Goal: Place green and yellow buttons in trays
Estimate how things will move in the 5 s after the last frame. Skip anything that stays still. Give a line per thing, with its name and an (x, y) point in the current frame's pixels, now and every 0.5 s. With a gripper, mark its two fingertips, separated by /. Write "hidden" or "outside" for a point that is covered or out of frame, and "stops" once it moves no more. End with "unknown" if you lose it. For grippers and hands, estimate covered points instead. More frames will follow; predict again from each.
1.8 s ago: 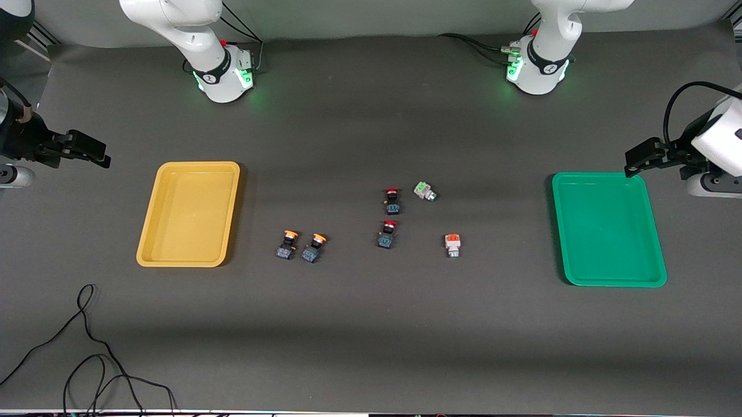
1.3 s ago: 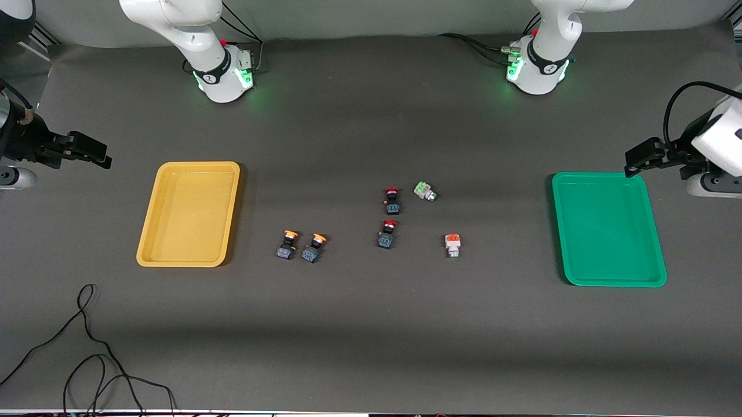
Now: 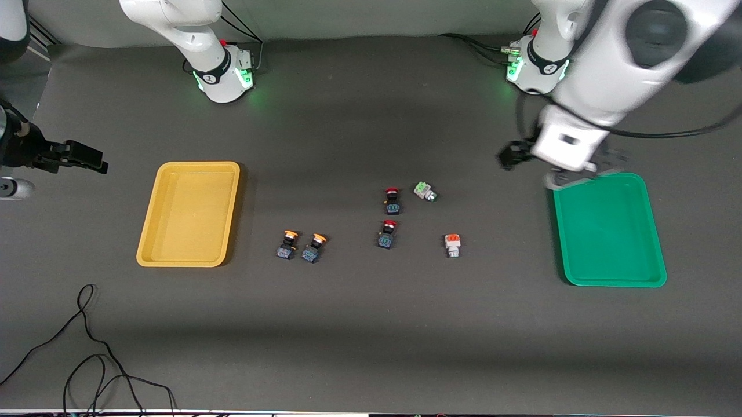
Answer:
white button with green top: (425, 191) (425, 191) (425, 191) hidden hidden hidden (434, 202) (464, 194) (556, 195) (612, 211) (604, 222)
black button with yellow cap: (288, 244) (288, 244) (288, 244) (288, 244) (288, 244) (288, 244) (288, 244) (288, 244) (283, 242) (226, 235) (181, 229)
robot's left gripper: (509, 167)/(550, 154) (423, 144)/(454, 122) (419, 162)/(447, 142) (418, 191)/(442, 173) (419, 202)/(439, 185) (422, 197)/(431, 189) (428, 211)/(437, 202) (463, 196)/(477, 188) (547, 201)/(564, 195) (637, 209)/(654, 206) (586, 225)/(599, 224)
robot's right gripper: (60, 169)/(105, 169) (104, 178)/(148, 175) (162, 208)/(202, 207) (228, 226)/(264, 227) (246, 237)/(277, 240) (263, 247)/(293, 251) (264, 250)/(292, 257) (271, 246)/(297, 254) (283, 249)/(295, 252) (229, 237)/(244, 240) (165, 237)/(180, 236)

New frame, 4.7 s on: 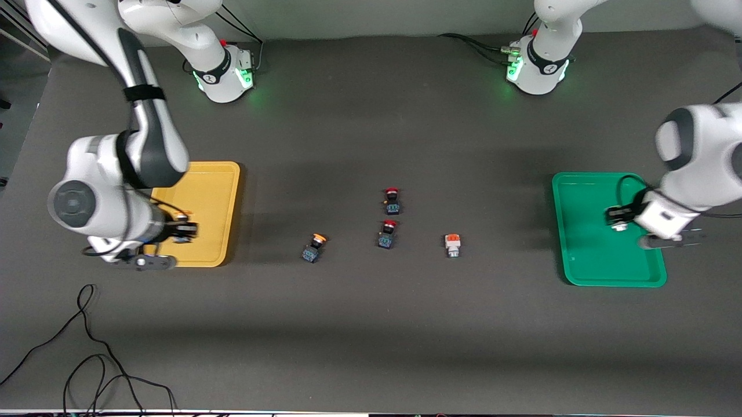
white button with green top: (618, 219) (591, 225) stops
white button with orange top: (452, 244) (452, 244) (452, 244) (452, 244) (452, 244) (452, 244) hidden hidden hidden (522, 231) (677, 218)
black button with yellow cap: (181, 229) (183, 229) (198, 226) (208, 225) (208, 225) (208, 225) (208, 225) (208, 225) (208, 225) hidden (208, 225)
black button with yellow cap: (314, 248) (314, 248) (314, 248) (314, 248) (314, 248) (314, 248) (314, 248) (314, 248) (305, 244) (239, 227) (163, 225)
robot's left gripper: (610, 222)/(625, 220) (583, 227)/(598, 226) (611, 226)/(646, 223) (586, 228)/(627, 225) (469, 217)/(507, 216) (445, 219)/(480, 220) (443, 242)/(474, 243) (442, 245)/(465, 244) (448, 248)/(462, 247) (515, 232)/(531, 228) (673, 211)/(692, 210)
robot's right gripper: (180, 234)/(195, 234) (179, 236)/(193, 235) (203, 231)/(215, 230) (190, 227)/(218, 226) (183, 219)/(216, 222) (264, 236)/(296, 245) (290, 252)/(319, 260) (299, 254)/(322, 261) (302, 255)/(314, 258) (223, 237)/(238, 239) (159, 238)/(173, 236)

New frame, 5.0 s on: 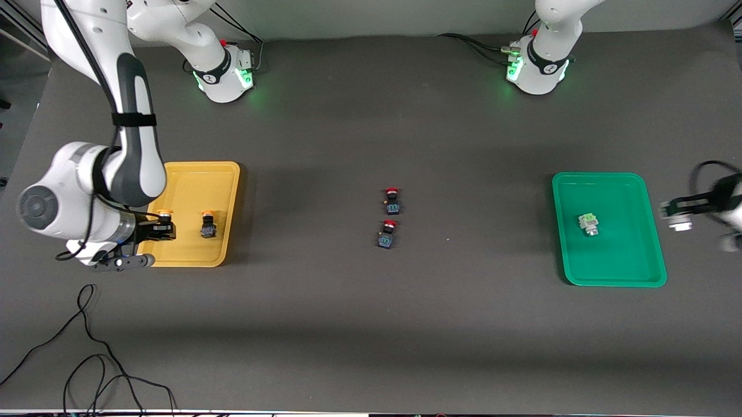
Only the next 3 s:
white button with orange top: (678, 217) (666, 227) (638, 225) stops
black button with yellow cap: (162, 225) (173, 224) (180, 227) stops
robot's left gripper: (662, 213)/(681, 211) (655, 224)/(671, 223) (630, 223)/(646, 223) (658, 211)/(697, 211) (683, 180)/(730, 180) (660, 160)/(710, 163) (624, 155)/(675, 161)
robot's right gripper: (159, 237)/(173, 236) (171, 234)/(184, 232) (171, 237)/(184, 234) (160, 238)/(190, 232) (165, 233)/(193, 230) (135, 215)/(166, 215) (70, 178)/(107, 180)

